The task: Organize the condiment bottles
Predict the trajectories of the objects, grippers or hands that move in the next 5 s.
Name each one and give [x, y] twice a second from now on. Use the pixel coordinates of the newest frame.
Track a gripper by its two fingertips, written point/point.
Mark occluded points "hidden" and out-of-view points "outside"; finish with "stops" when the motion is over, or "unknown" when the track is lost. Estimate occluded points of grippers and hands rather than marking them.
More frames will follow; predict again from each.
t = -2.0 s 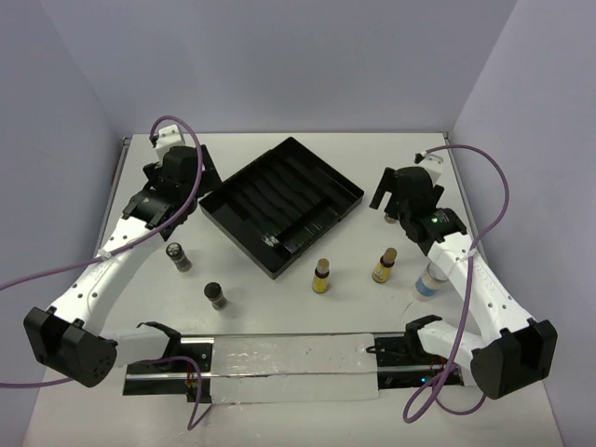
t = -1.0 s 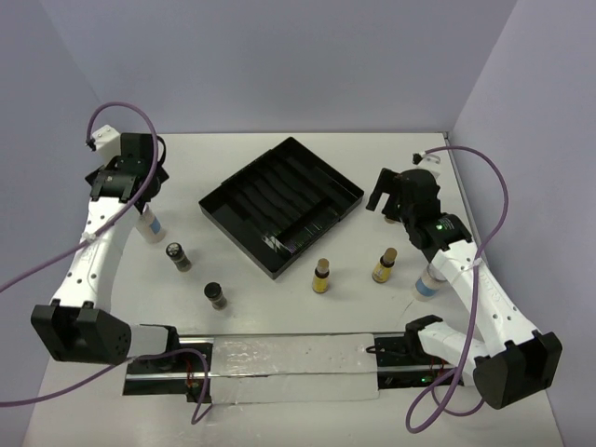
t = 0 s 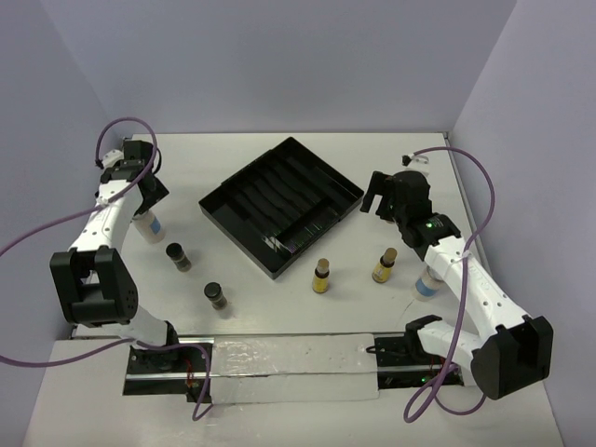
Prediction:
white bottle with blue label: [148, 224] [148, 225] [153, 217] [187, 180] [216, 197] [220, 203] stops
robot's left gripper: [127, 221]/[153, 202] [128, 222]/[150, 205] [134, 218]/[152, 206] [178, 163]/[199, 155] [203, 190]/[224, 184] [207, 200]/[227, 194] [205, 198]/[234, 190] [198, 158]/[232, 146] [199, 167]/[233, 156] stops
robot's right gripper: [365, 198]/[396, 205] [365, 198]/[396, 206] [366, 199]/[397, 207] [369, 200]/[400, 208] [370, 201]/[402, 209] [370, 201]/[402, 210] [370, 199]/[403, 208] [378, 214]/[412, 222] [377, 232]/[405, 240] [378, 245]/[400, 252] [379, 247]/[401, 255]

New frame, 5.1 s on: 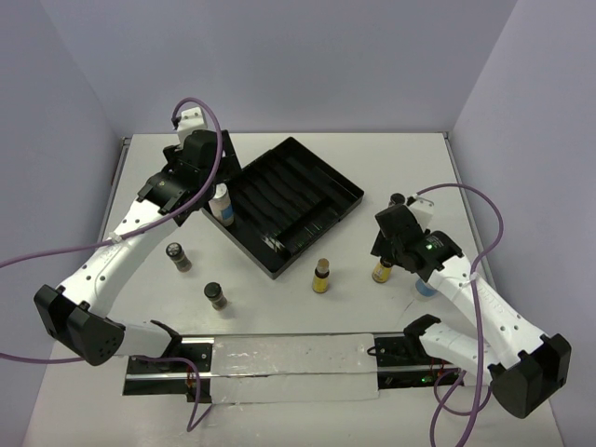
yellow-label sauce bottle: [385, 265] [385, 265] [385, 265] [382, 264] [367, 211] [335, 159] [310, 136] [301, 143] [300, 149] stops
robot's left gripper: [196, 170]/[230, 160] [195, 172]/[229, 162] [194, 173]/[228, 164] [195, 174]/[229, 166] [189, 172]/[223, 163] [180, 168]/[214, 155] [179, 169]/[212, 157] [175, 170]/[208, 157] [172, 171]/[205, 158] [169, 172]/[203, 160] [165, 175]/[199, 161]
robot's right gripper: [379, 248]/[401, 256] [380, 249]/[398, 256] [378, 251]/[396, 257] [383, 252]/[395, 256] [371, 180]/[383, 184] [329, 127]/[341, 129] [305, 118]/[316, 119] [296, 131]/[306, 131] [294, 135]/[304, 135] [285, 135]/[313, 133] [323, 94]/[359, 100]

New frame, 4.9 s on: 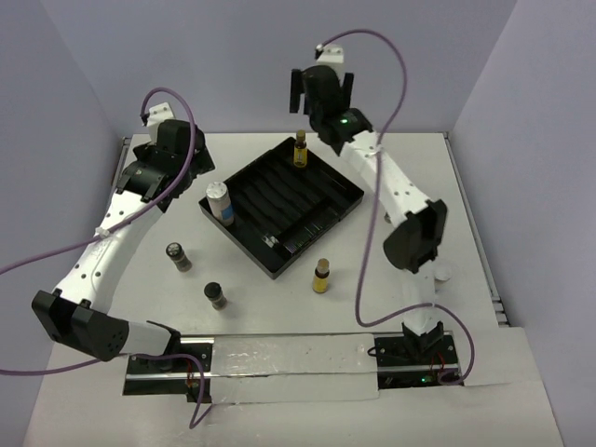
yellow-label sauce bottle: [321, 276] [321, 276] [321, 276] [321, 276] [322, 275] [325, 271] [342, 175] [327, 166] [326, 165] [324, 169] [324, 170]
robot's left gripper: [167, 173]/[200, 160] [164, 180]/[197, 166] [164, 180]/[196, 165] [165, 181]/[197, 164] [166, 181]/[198, 165] [167, 184]/[199, 168] [154, 187]/[187, 170] [146, 192]/[179, 174] [144, 192]/[178, 175] [146, 192]/[180, 175] [152, 194]/[184, 177]
robot's right gripper: [302, 96]/[336, 99] [358, 193]/[391, 197] [314, 246]/[346, 237] [305, 275]/[333, 263] [313, 271]/[329, 264] [318, 249]/[329, 245] [339, 158]/[351, 158] [321, 151]/[332, 151] [321, 156]/[331, 156] [314, 154]/[344, 156] [387, 143]/[419, 156]

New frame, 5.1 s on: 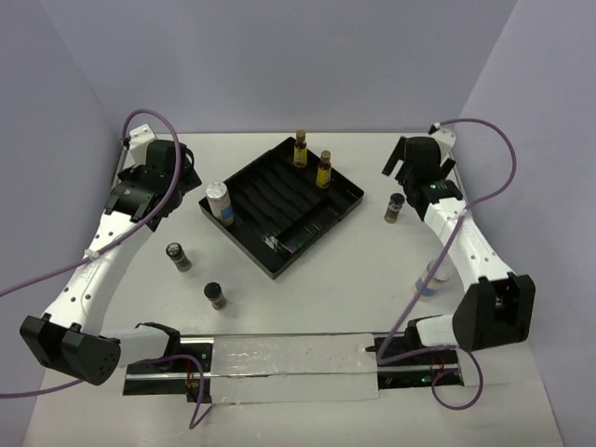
black-capped spice jar: [394, 208] [394, 208] [394, 208] [397, 185] [362, 185] [328, 194] [327, 202] stops
robot's left gripper: [153, 194]/[185, 177] [155, 194]/[187, 177] [156, 194]/[188, 178] [156, 194]/[188, 178] [157, 194]/[188, 177] [157, 194]/[188, 177] [157, 194]/[188, 177] [156, 194]/[188, 177] [153, 206]/[184, 187] [157, 249]/[184, 228] [161, 262]/[184, 241]
robot's right gripper: [394, 165]/[424, 180] [388, 197]/[414, 209] [392, 201]/[405, 207] [397, 178]/[412, 185] [364, 178]/[380, 181] [323, 191]/[338, 191] [321, 203]/[335, 202] [314, 203]/[340, 201] [312, 201]/[342, 199] [312, 178]/[344, 177] [312, 178]/[345, 177]

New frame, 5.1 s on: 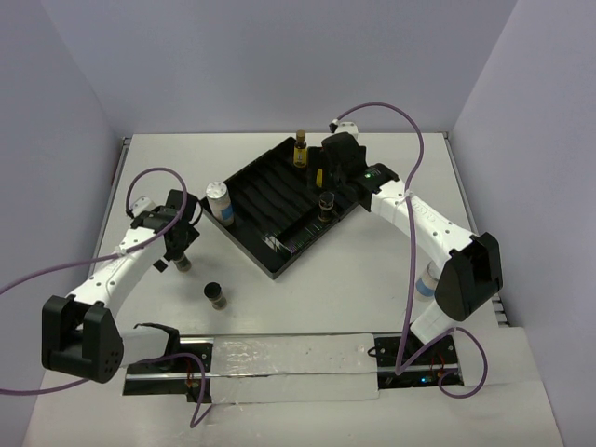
black-capped spice jar: [179, 257] [177, 252] [179, 232] [230, 202] [293, 212] [312, 213] [314, 217] stops
robot's left gripper: [162, 263]/[184, 242] [167, 259]/[181, 244] [163, 234]/[176, 225] [220, 180]/[238, 179] [290, 195]/[305, 196] [306, 205]/[320, 205] [306, 210]/[320, 211] [296, 213]/[324, 214] [291, 217]/[321, 220] [226, 242]/[260, 231] [199, 284]/[228, 263]
robot's right gripper: [312, 178]/[345, 177] [313, 178]/[345, 177] [318, 174]/[352, 174] [357, 159]/[393, 166] [399, 177]/[435, 191] [396, 184]/[432, 196] [396, 186]/[430, 198] [394, 186]/[428, 198] [392, 188]/[427, 200] [390, 189]/[424, 200] [387, 189]/[421, 199]

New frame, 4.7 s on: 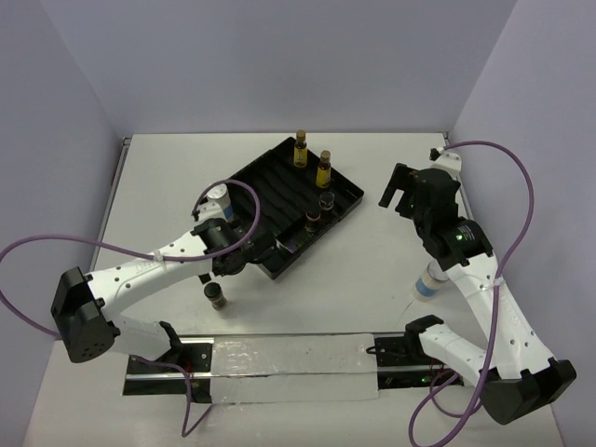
black-capped spice jar: [215, 295] [215, 295] [215, 295] [217, 294] [244, 258] [290, 230] [296, 231] stops
robot's left gripper: [207, 269]/[239, 254] [199, 295]/[226, 274] [204, 298]/[226, 279] [210, 296]/[223, 284] [233, 262]/[248, 256] [290, 218]/[305, 217] [298, 226]/[313, 226] [292, 235]/[306, 235] [281, 236]/[311, 237] [279, 208]/[312, 207] [266, 191]/[301, 190]
robot's right gripper: [388, 189]/[422, 200] [385, 190]/[418, 200] [382, 191]/[416, 201] [381, 191]/[415, 201] [382, 191]/[415, 201] [390, 188]/[424, 200] [394, 188]/[428, 201] [394, 189]/[428, 201] [396, 191]/[430, 204] [430, 211]/[459, 232] [435, 241]/[461, 267]

